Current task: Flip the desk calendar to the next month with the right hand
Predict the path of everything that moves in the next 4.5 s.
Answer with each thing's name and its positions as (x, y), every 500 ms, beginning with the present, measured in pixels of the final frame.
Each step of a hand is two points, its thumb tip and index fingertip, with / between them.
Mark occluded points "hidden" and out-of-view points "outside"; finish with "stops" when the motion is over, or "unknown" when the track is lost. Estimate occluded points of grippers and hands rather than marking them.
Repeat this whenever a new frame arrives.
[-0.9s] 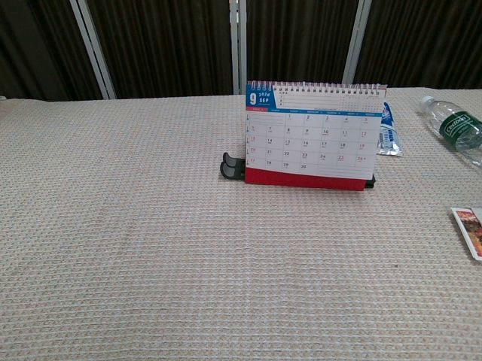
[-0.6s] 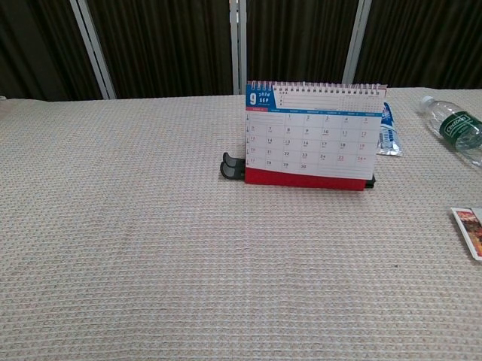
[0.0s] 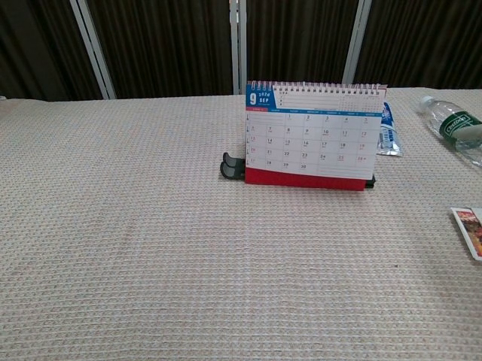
spiral desk calendar: (313, 135) (313, 135) (313, 135) (312, 135) (290, 129) stops
black plastic holder: (297, 173) (297, 173) (297, 173) (296, 173) (279, 167) (274, 167) stops
five-fingered robot hand: (480, 211)/(453, 135) (420, 249)/(372, 170) (405, 250)/(366, 175) (391, 239)/(357, 169) (345, 220)/(318, 157) (320, 194)/(292, 130) (320, 91)/(306, 14) (345, 69)/(333, 15) (358, 111)/(348, 56) (391, 115)/(374, 53)

